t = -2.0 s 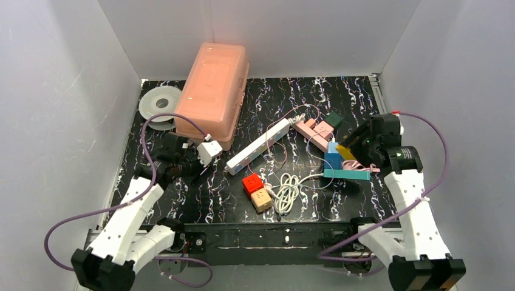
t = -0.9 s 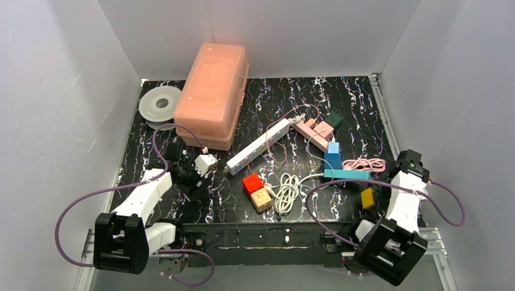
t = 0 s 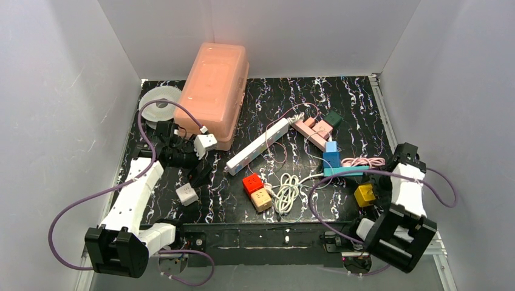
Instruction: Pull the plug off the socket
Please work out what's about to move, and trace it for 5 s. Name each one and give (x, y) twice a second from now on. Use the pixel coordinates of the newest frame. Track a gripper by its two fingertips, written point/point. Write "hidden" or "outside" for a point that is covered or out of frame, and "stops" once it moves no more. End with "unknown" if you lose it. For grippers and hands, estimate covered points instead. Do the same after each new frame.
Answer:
red cube socket: (253, 184) (253, 184) (253, 184) (253, 184) (253, 184) (255, 184) (264, 182) (268, 181) (267, 176) (269, 152) (270, 139)
tan cube socket: (262, 199) (262, 199) (262, 199) (262, 199) (262, 199) (262, 199) (265, 199) (265, 198) (264, 194) (261, 167) (259, 152)
robot's left gripper: (201, 163)/(211, 182) (202, 162)/(213, 180) (202, 162)/(213, 179) (198, 159)/(212, 175) (192, 151)/(209, 166) (191, 150)/(209, 164) (191, 149)/(209, 164) (193, 149)/(209, 164) (202, 151)/(216, 168) (233, 164)/(240, 192) (248, 144)/(258, 171)
robot's right gripper: (363, 183)/(371, 202) (359, 176)/(370, 197) (321, 152)/(344, 162) (249, 169)/(269, 158) (240, 185)/(258, 171) (246, 186)/(258, 179) (257, 179)/(272, 178) (262, 179)/(277, 180) (264, 168)/(278, 172) (267, 134)/(281, 143) (271, 129)/(284, 141)

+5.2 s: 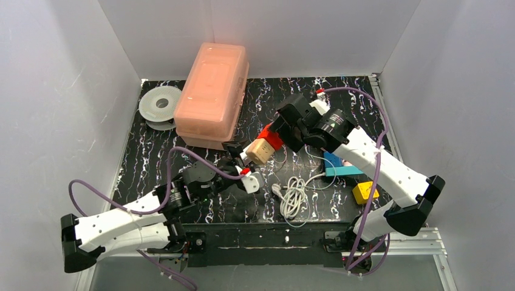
red cube socket: (271, 137) (270, 135) (265, 132) (259, 128) (250, 145) (258, 168) (258, 172) (257, 172) (255, 173) (262, 177) (270, 181)
tan cube socket: (259, 150) (259, 148) (255, 144) (247, 138) (234, 150) (238, 168) (237, 171) (236, 172) (234, 172) (241, 175) (236, 173)
robot's left gripper: (249, 140)/(260, 166) (252, 136)/(263, 161) (253, 135)/(261, 150) (242, 129)/(250, 144) (236, 145)/(241, 163) (241, 160)/(241, 181) (241, 160)/(240, 181) (240, 159)/(239, 181) (239, 161)/(238, 182) (243, 163)/(242, 184) (246, 164)/(244, 185)
robot's right gripper: (270, 129)/(283, 141) (268, 129)/(280, 141) (267, 127)/(278, 140) (259, 126)/(274, 140) (279, 168)/(292, 149) (266, 181)/(268, 150) (251, 186)/(253, 156) (243, 186)/(246, 156) (243, 183)/(245, 161) (252, 186)/(255, 164) (258, 189)/(261, 167)

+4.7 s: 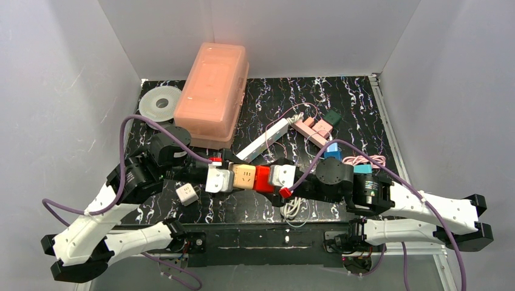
red cube socket: (265, 179) (275, 182) (283, 183) (308, 143) (330, 145) (359, 164) (377, 180) (378, 186) hidden hidden hidden
tan cube socket: (244, 177) (230, 171) (213, 169) (222, 182) (211, 181) (204, 178) stops
robot's left gripper: (246, 164)/(244, 185) (244, 164)/(242, 185) (220, 155)/(222, 178) (222, 176)/(225, 192) (206, 176)/(214, 188) (201, 175)/(209, 185) (196, 170)/(209, 185) (205, 151)/(218, 165) (234, 146)/(246, 160) (256, 123)/(270, 136) (264, 126)/(278, 140)
robot's right gripper: (258, 189)/(261, 167) (260, 189)/(265, 167) (278, 192)/(286, 174) (294, 163)/(310, 153) (322, 150)/(339, 154) (354, 157)/(369, 167) (374, 172)/(383, 187) (375, 179)/(381, 195) (370, 178)/(378, 198) (359, 142)/(373, 160) (345, 148)/(361, 163)

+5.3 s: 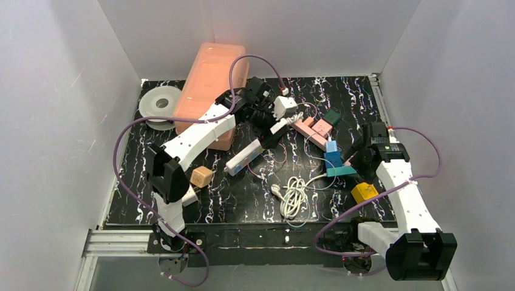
teal power strip: (348, 170) (345, 167) (342, 163) (328, 161) (319, 161) (317, 159) (318, 156) (318, 158) (316, 161) stops
blue cube plug adapter: (332, 155) (327, 155) (322, 155) (306, 156) (300, 160) stops
long white power strip: (258, 146) (257, 146) (255, 146) (248, 143) (244, 142) stops
pink power strip with pink cube: (313, 133) (310, 131) (308, 129) (295, 126) (289, 124) stops
dark green cube adapter: (332, 119) (328, 117) (324, 116) (311, 114) (304, 114) stops
coiled white cable: (294, 198) (293, 198) (292, 199) (286, 208) (282, 213) stops
coiled pink cable: (360, 161) (353, 156) (346, 151) (328, 144) (319, 142) (320, 142) (318, 144) (315, 145) (314, 146) stops
robot's left gripper: (265, 129)/(276, 147) (268, 132)/(278, 152) (263, 138)/(273, 157) (267, 136)/(271, 159) (289, 148)/(282, 172) (301, 149)/(291, 171) (299, 152)/(286, 172) (297, 148)/(284, 169) (294, 144)/(281, 166) (288, 142)/(276, 164) (288, 140)/(276, 162)
robot's right gripper: (345, 162)/(361, 177) (349, 164)/(361, 176) (351, 161)/(352, 163) (324, 156)/(327, 158) (319, 158)/(323, 161) (316, 157)/(323, 162) (318, 144)/(327, 151) (318, 147)/(329, 155) (321, 150)/(333, 158) (318, 151)/(329, 159) (317, 148)/(324, 153)

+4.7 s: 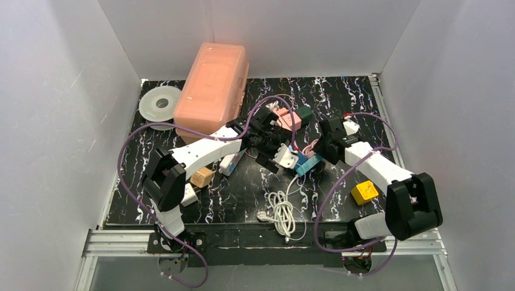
teal power strip: (313, 161) (315, 161) (315, 162) (315, 163) (315, 163) (314, 163) (311, 163) (307, 162) (305, 164) (308, 167) (315, 171)
blue cube plug adapter: (297, 158) (299, 161) (299, 163) hidden hidden hidden hidden hidden hidden (284, 143) (280, 154)
robot's left gripper: (288, 141)/(276, 163) (289, 140)/(277, 161) (299, 150)/(285, 170) (299, 159)/(285, 177) (300, 160)/(292, 171) (298, 159)/(290, 170) (294, 157)/(286, 169) (289, 156)/(281, 167) (290, 156)/(282, 168) (287, 143)/(280, 155) (277, 148)/(271, 162)
robot's right gripper: (317, 151)/(328, 158) (318, 148)/(324, 153) (316, 150)/(323, 154) (316, 151)/(322, 155) (315, 151)/(322, 155) (314, 151)/(321, 154) (313, 150)/(319, 154) (309, 149)/(315, 153) (307, 149)/(314, 152) (313, 154)/(319, 157) (320, 157)/(327, 160)

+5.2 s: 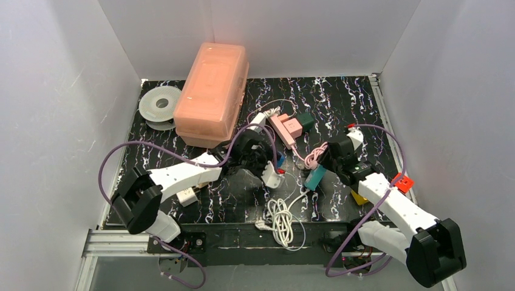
teal power strip: (319, 172) (318, 173) (316, 173) (315, 173) (314, 173) (313, 173) (312, 172) (317, 171) (331, 164) (351, 136) (373, 115)
blue cube plug adapter: (277, 162) (275, 179) hidden hidden (263, 177) stops
pink power strip with pink cube: (285, 129) (286, 131) (285, 131) (285, 131) (285, 131) (284, 130) (283, 128) (279, 123) (271, 117) (266, 112) (264, 111)
dark green cube adapter: (306, 121) (306, 125) (305, 126) (305, 126) (305, 126) (304, 127) (303, 127) (297, 124) (290, 115) (284, 106) (278, 104)
coiled white cable: (280, 221) (281, 223) (281, 223) (281, 223) (281, 223) (281, 223) (281, 223) (282, 223) (292, 216) (316, 193) (332, 164)
coiled pink cable: (315, 155) (313, 157) (310, 158) (310, 157) (311, 156) (311, 153) (310, 148) (305, 141) (303, 133) (302, 131) (301, 138)
robot's left gripper: (276, 152)/(270, 165) (273, 174)/(266, 187) (275, 167)/(264, 188) (288, 140)/(279, 165) (305, 151)/(294, 172) (309, 154)/(303, 167) (308, 159)/(304, 166) (305, 158)/(301, 165) (295, 145)/(292, 152) (300, 136)/(298, 144) (297, 128)/(292, 150)
robot's right gripper: (321, 157)/(328, 160) (319, 157)/(326, 160) (316, 156)/(323, 158) (316, 156)/(323, 159) (314, 156)/(321, 158) (313, 153)/(319, 156) (314, 153)/(320, 156) (314, 154)/(320, 157) (322, 159)/(328, 162) (344, 135)/(350, 140) (368, 110)/(374, 116)

